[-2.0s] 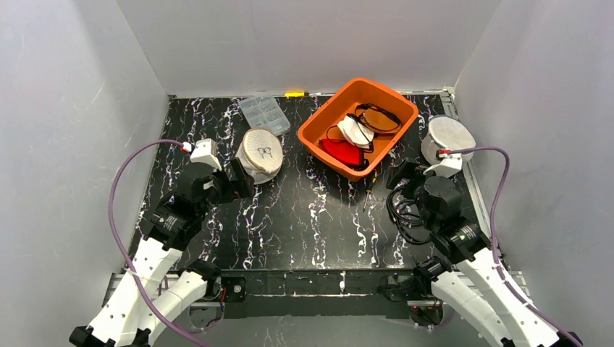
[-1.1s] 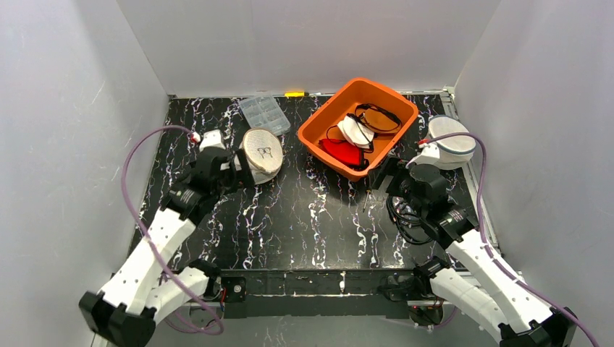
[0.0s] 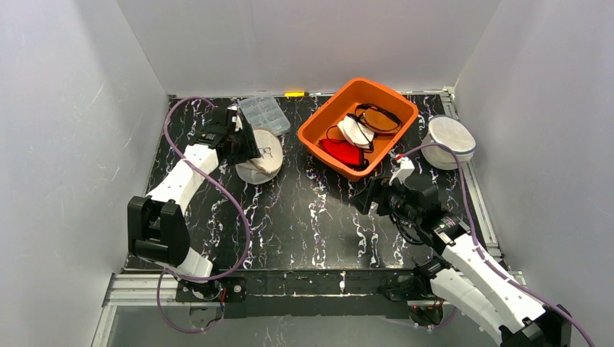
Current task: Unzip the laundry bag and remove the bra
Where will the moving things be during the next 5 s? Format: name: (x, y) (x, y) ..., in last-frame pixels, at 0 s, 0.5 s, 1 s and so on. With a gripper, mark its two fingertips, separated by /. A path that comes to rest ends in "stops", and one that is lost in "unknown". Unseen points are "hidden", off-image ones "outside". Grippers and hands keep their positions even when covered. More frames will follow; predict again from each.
round white mesh laundry bag with beige trim: (260, 156) (260, 156) (269, 191) (284, 203) (290, 205) (295, 207) (296, 207) (303, 206) (308, 208) stops
robot's left gripper: (246, 160)/(260, 155) (253, 160)/(255, 160) (267, 182)/(268, 181) (282, 202)/(282, 201) (282, 206)/(283, 205) (283, 207)/(283, 206) (283, 208)/(284, 208) (279, 210)/(286, 204) (282, 229)/(292, 219) (288, 225)/(295, 218) (291, 221)/(296, 216)
robot's right gripper: (350, 198)/(370, 197) (344, 196)/(362, 194) (337, 185)/(349, 184) (323, 209)/(332, 211) (314, 210)/(324, 217) (313, 209)/(320, 214) (315, 209)/(315, 209) (325, 205)/(325, 205) (328, 211)/(328, 211) stops

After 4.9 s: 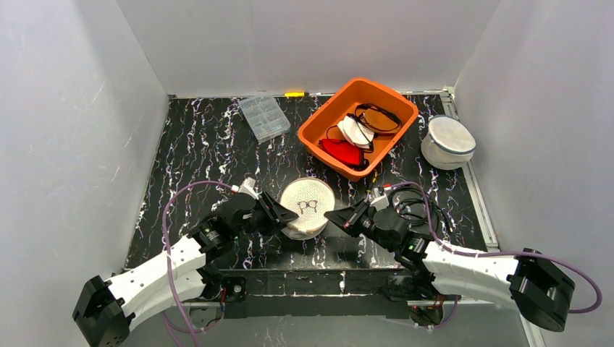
round white mesh laundry bag with beige trim: (307, 209) (303, 210) (294, 207) (290, 204) (290, 200) (290, 195) stops
robot's left gripper: (291, 221)/(297, 215) (292, 217)/(293, 216) (289, 207)/(290, 206) (292, 195)/(293, 193) (287, 189)/(288, 188) (285, 187)/(286, 186) stops
robot's right gripper: (326, 213)/(326, 213) (319, 213)/(331, 220) (342, 196)/(360, 191) (316, 211)/(330, 198) (311, 214)/(319, 205) (300, 212)/(306, 206) (298, 208)/(303, 203) (297, 203)/(302, 199) (298, 202)/(301, 199) stops

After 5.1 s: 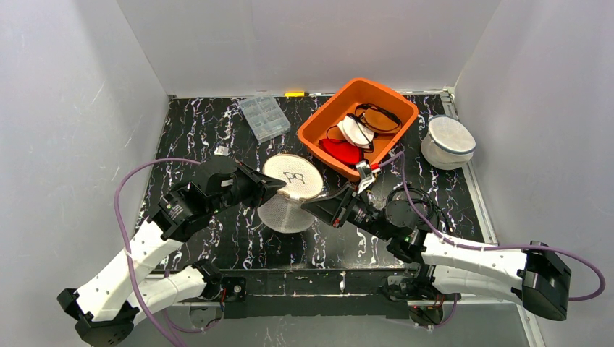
round white mesh laundry bag with beige trim: (290, 194) (294, 196) (299, 198) (309, 200) (326, 204) (325, 206) (323, 207) stops
robot's left gripper: (284, 184)/(285, 182) (285, 186)/(286, 185) (292, 192)/(293, 190) (302, 201)/(303, 201) (311, 204)/(317, 202) (290, 218)/(306, 210) (298, 228)/(313, 220) (302, 224)/(309, 220) (303, 219)/(305, 217) (303, 217)/(305, 217) (303, 212)/(305, 212)
robot's right gripper: (302, 203)/(302, 203) (306, 204)/(306, 204) (316, 208)/(316, 208) (327, 217)/(327, 217) (334, 229)/(334, 229) (331, 224)/(331, 224) (318, 230)/(318, 230) (314, 233)/(314, 233) (318, 233)/(318, 233) (329, 232)/(329, 232) (327, 235)/(327, 235)

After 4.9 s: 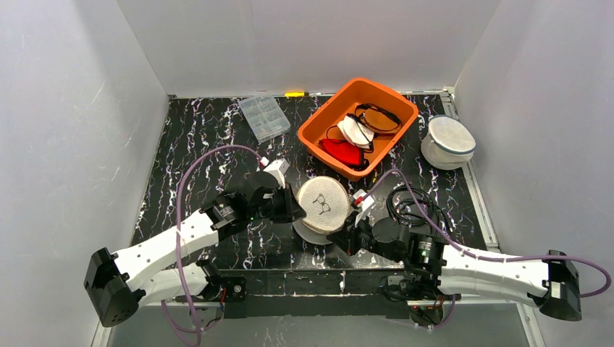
robot's left gripper: (303, 213)/(305, 213) (293, 213)/(310, 213) (294, 229)/(311, 223) (301, 223)/(307, 220) (299, 221)/(300, 220) (302, 215)/(303, 214) (301, 212)/(307, 211) (288, 228)/(303, 220) (298, 233)/(311, 225) (297, 227)/(303, 224) (299, 222)/(300, 221)
robot's right gripper: (328, 234)/(328, 234) (320, 235)/(320, 235) (311, 236)/(311, 236) (306, 236)/(306, 236) (312, 236)/(312, 236) (327, 233)/(327, 233) (329, 233)/(329, 233) (322, 235)/(322, 235) (309, 236)/(309, 236) (308, 237)/(308, 237) (320, 234)/(320, 234)

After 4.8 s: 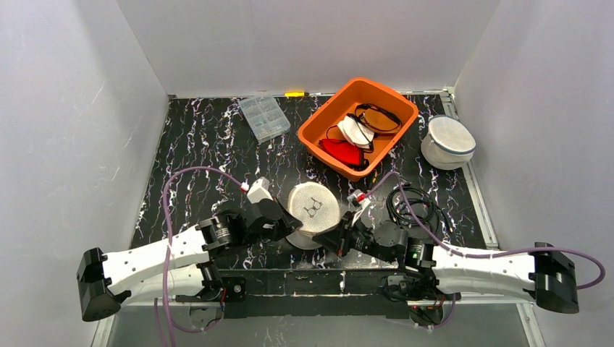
robot's left gripper: (299, 223)/(300, 222) (301, 215)/(302, 214) (305, 212)/(309, 210) (286, 232)/(300, 225) (293, 236)/(308, 229) (294, 228)/(298, 226) (296, 223)/(297, 222) (301, 213)/(302, 213) (292, 218)/(308, 214) (285, 237)/(302, 230) (287, 233)/(299, 226)
robot's right gripper: (314, 236)/(314, 236) (333, 232)/(333, 232) (334, 235)/(334, 235) (326, 237)/(326, 237) (306, 239)/(306, 239) (305, 238)/(305, 238) (318, 236)/(318, 236) (329, 237)/(329, 237) (322, 241)/(322, 241) (308, 242)/(308, 242) (300, 240)/(300, 240)

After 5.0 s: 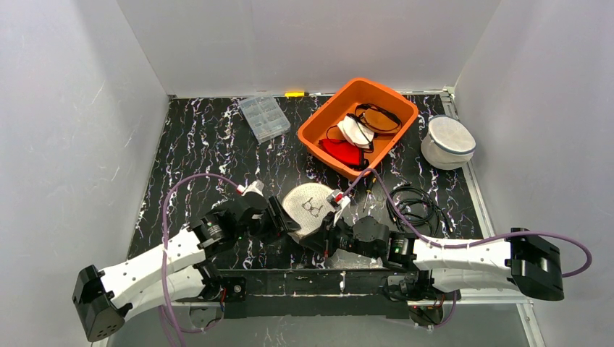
robot's left gripper: (288, 233)/(299, 226) (294, 224)/(295, 224) (290, 219)/(291, 218) (288, 222)/(296, 220) (268, 230)/(285, 222) (285, 244)/(302, 235) (287, 240)/(298, 233) (290, 226)/(291, 225) stops
robot's right gripper: (300, 240)/(300, 240) (308, 239)/(308, 239) (331, 236)/(331, 236) (329, 239)/(329, 239) (317, 241)/(317, 241) (302, 245)/(302, 245) (297, 245)/(297, 245) (309, 241)/(309, 241) (322, 238)/(322, 238) (324, 238)/(324, 238) (318, 242)/(327, 237)

